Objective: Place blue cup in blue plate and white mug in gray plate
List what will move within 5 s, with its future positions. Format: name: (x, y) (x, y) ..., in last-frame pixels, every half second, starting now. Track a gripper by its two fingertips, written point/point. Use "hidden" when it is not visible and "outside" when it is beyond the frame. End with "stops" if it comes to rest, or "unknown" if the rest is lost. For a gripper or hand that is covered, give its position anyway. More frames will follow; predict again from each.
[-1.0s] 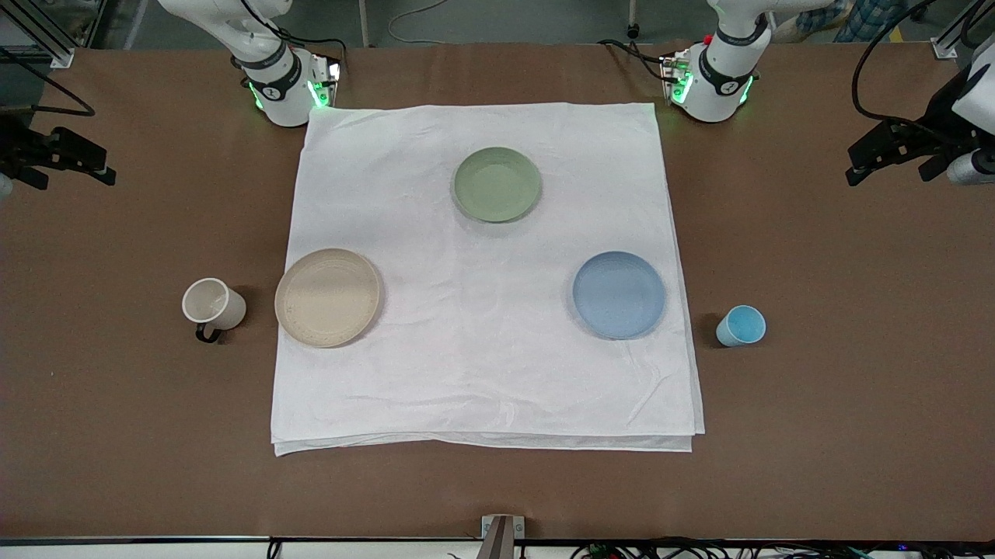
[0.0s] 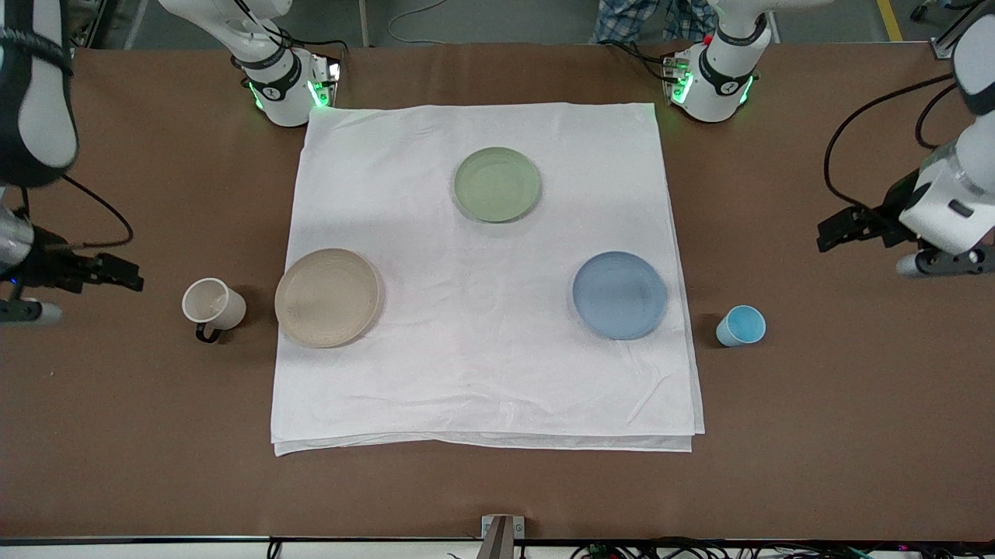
white mug with black handle: (213, 307) (213, 307) (214, 307) (233, 300) (281, 287) (319, 285) stops
blue cup: (740, 326) (740, 326) (740, 326) (736, 325) (706, 313) (640, 291) (627, 297) stops
robot's left gripper: (820, 250)/(879, 246) (770, 314)/(819, 309) (743, 328)/(777, 325) (746, 330)/(757, 329) (731, 310)/(732, 310) (640, 289)/(641, 289) (636, 302)/(657, 298) (745, 292)/(797, 277) (836, 249)/(897, 235) (872, 198)/(941, 189) (862, 194)/(931, 186)
robot's right gripper: (86, 289)/(141, 287) (167, 338)/(207, 342) (199, 328)/(221, 331) (207, 324)/(215, 325) (287, 310)/(296, 313) (309, 306)/(320, 310) (267, 297)/(307, 306) (137, 271)/(192, 271) (62, 251)/(122, 251) (46, 210)/(110, 209) (49, 174)/(111, 173)

